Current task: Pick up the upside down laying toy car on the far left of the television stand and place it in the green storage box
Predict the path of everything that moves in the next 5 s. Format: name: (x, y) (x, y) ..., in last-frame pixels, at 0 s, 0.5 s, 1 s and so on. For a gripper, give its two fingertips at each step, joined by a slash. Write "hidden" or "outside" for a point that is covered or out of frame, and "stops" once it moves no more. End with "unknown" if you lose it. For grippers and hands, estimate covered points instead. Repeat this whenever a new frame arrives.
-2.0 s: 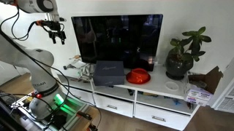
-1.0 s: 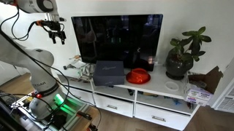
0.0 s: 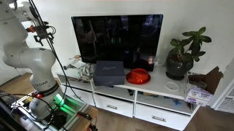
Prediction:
gripper: (53, 43)/(44, 46) (54, 43)/(44, 45) (55, 51)/(46, 52) (60, 57)/(51, 58) (63, 58)/(56, 60) (63, 58)/(56, 60) (63, 63)/(55, 64) (66, 64)/(59, 66) (67, 65)/(60, 67) (67, 67)/(62, 68) (67, 67)/(65, 68)

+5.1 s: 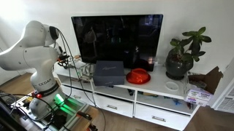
small dark toy car: (66, 67) (65, 64) (65, 63) (72, 64) (72, 64) (76, 65) (83, 65) (86, 66) (88, 67) (88, 68) (87, 69)
gripper: (67, 67)/(65, 68) (67, 64)/(65, 65) (67, 63)/(65, 64) (74, 64)/(71, 64) (73, 64)/(71, 64) (78, 64)/(76, 65) (85, 65)/(83, 65) (88, 68)/(87, 68) stops

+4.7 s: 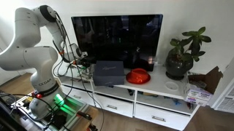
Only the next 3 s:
gripper: (90, 69)/(88, 68) (90, 69)/(88, 68) (91, 68)/(88, 68) (90, 67)/(89, 67) (87, 65)/(86, 65) (87, 64)/(83, 64) (88, 64)/(82, 63)

